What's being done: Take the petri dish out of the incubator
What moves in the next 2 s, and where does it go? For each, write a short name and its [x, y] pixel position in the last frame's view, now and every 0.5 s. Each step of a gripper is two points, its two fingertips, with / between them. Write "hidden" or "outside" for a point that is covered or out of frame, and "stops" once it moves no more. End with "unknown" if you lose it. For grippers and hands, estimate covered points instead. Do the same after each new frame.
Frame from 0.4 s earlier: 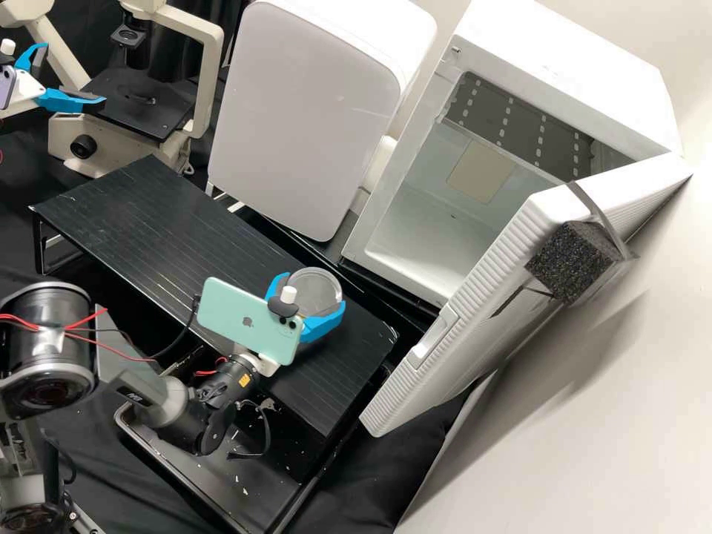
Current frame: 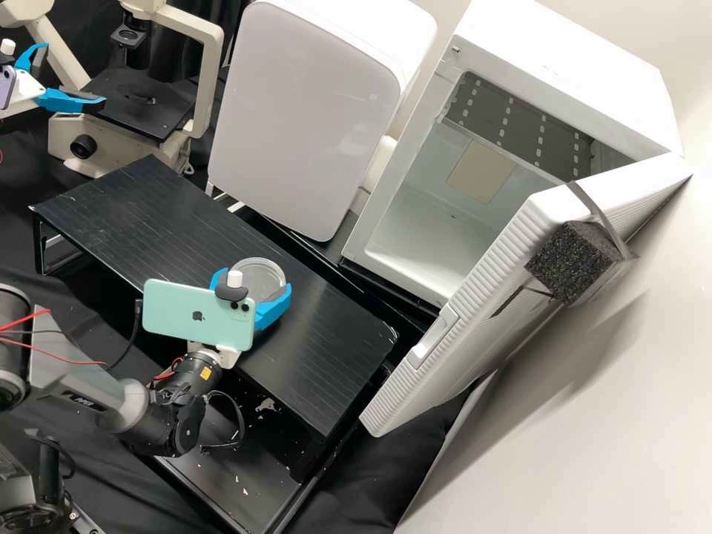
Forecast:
clear petri dish: [257, 283] [231, 275] [215, 263] stops
right gripper: [226, 269]/[289, 286] [200, 261]/[266, 277] [181, 251]/[249, 263] [181, 250]/[249, 261] [183, 251]/[257, 264]

